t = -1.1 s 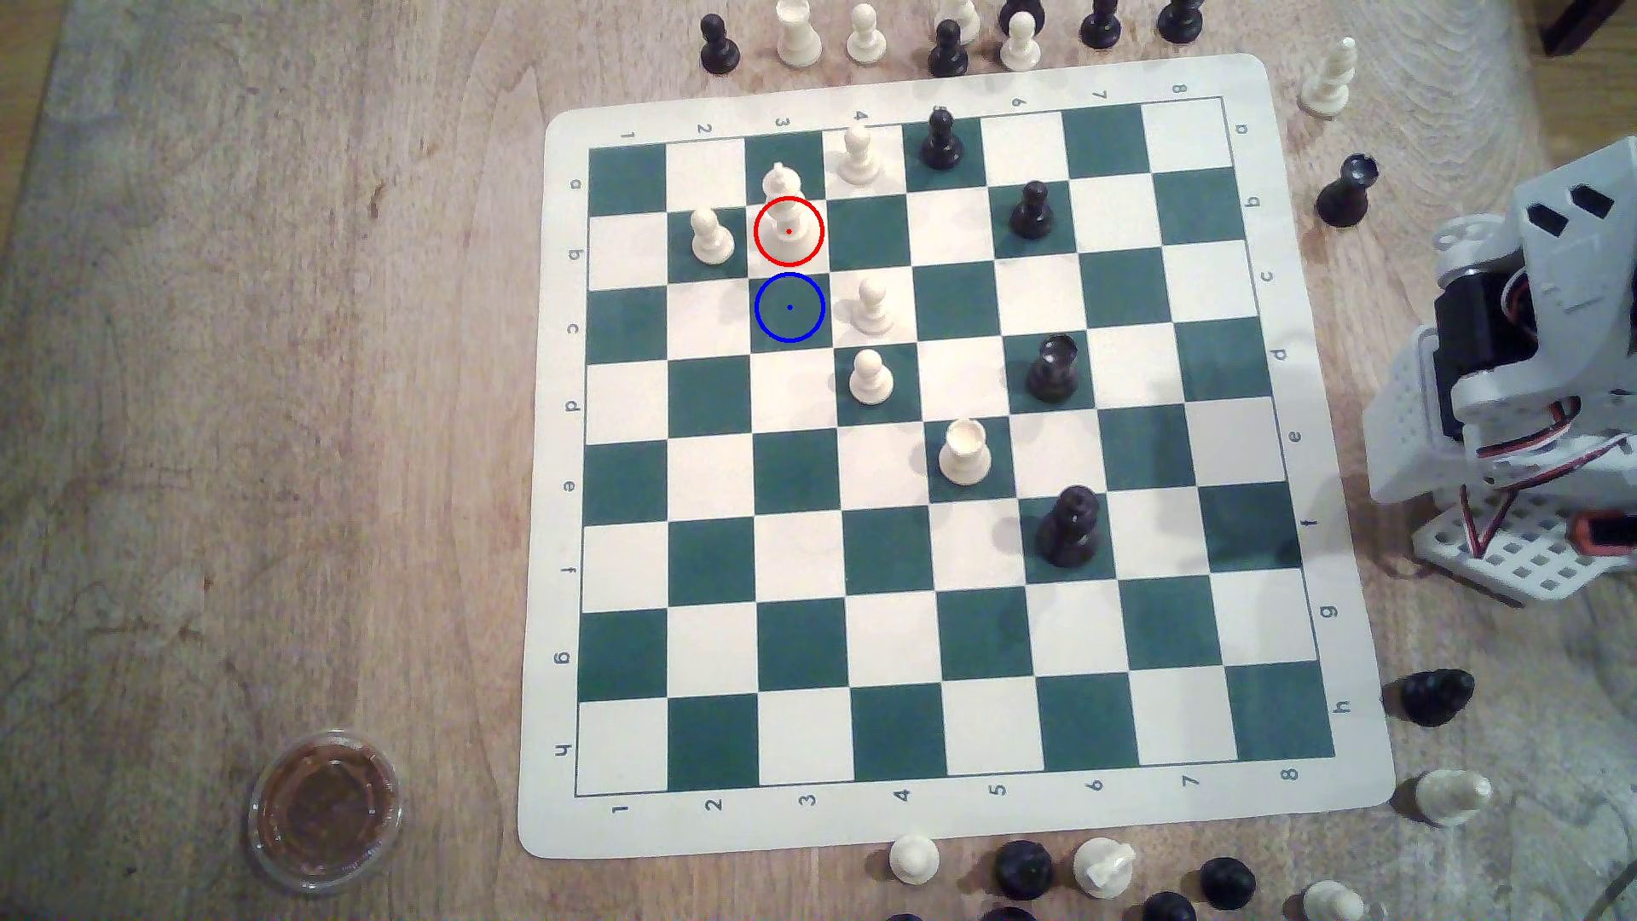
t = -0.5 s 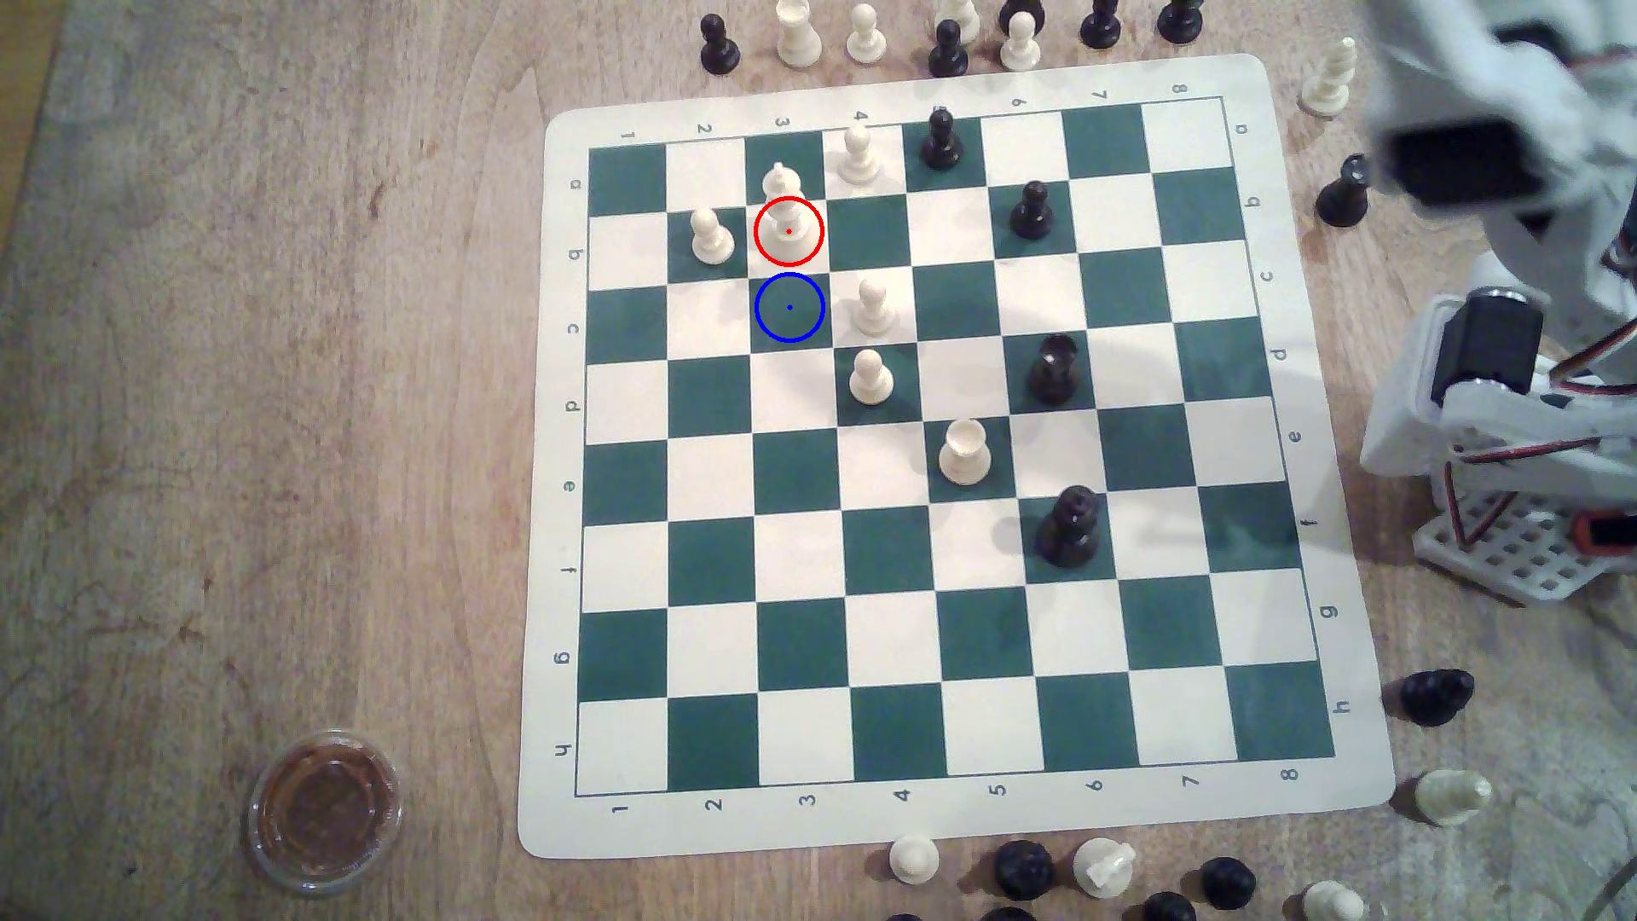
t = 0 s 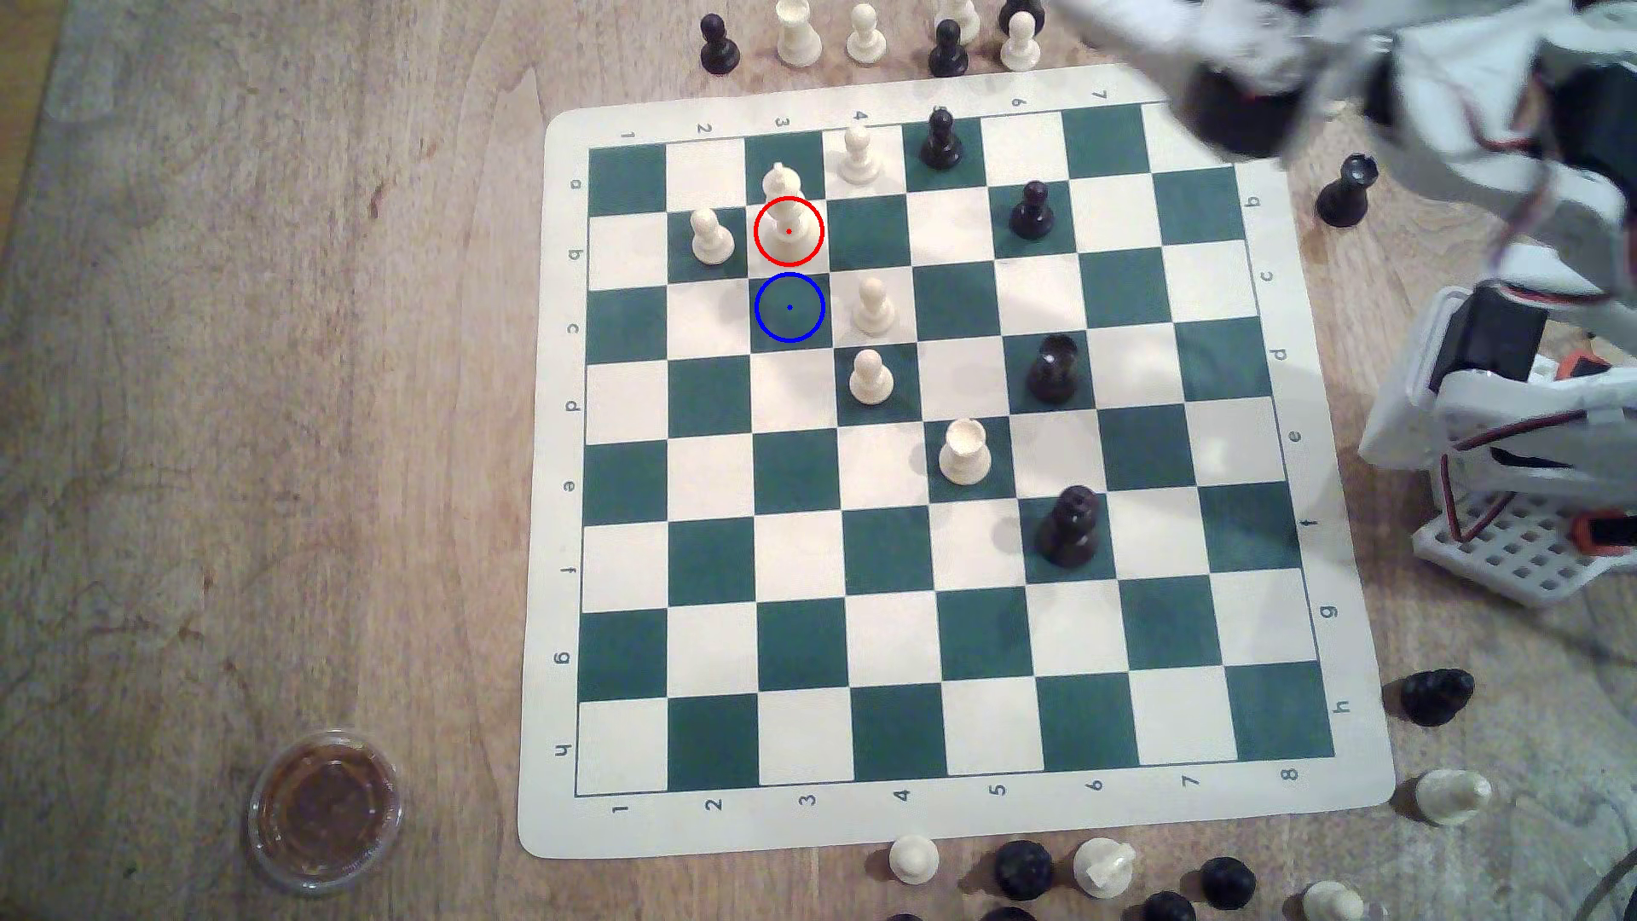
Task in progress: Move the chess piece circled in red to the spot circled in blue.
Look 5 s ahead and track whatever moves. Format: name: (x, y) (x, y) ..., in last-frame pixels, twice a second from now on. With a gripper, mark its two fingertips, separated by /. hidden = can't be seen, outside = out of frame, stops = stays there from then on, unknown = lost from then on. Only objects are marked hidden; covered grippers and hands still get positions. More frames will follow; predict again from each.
white chess king: (785, 212) (785, 212) (785, 212) (785, 212) (785, 212) (785, 212) (785, 212) (787, 212) (789, 229) (791, 249) (793, 270)
gripper: outside (846, 98)/(846, 97) (789, 126)/(818, 84) (797, 221)/(825, 172) (768, 212)/(796, 162) (749, 214)/(774, 168) (752, 220)/(772, 185) (756, 227)/(765, 211) (763, 286)/(769, 267) (744, 303)/(750, 284) (757, 288)/(763, 270)

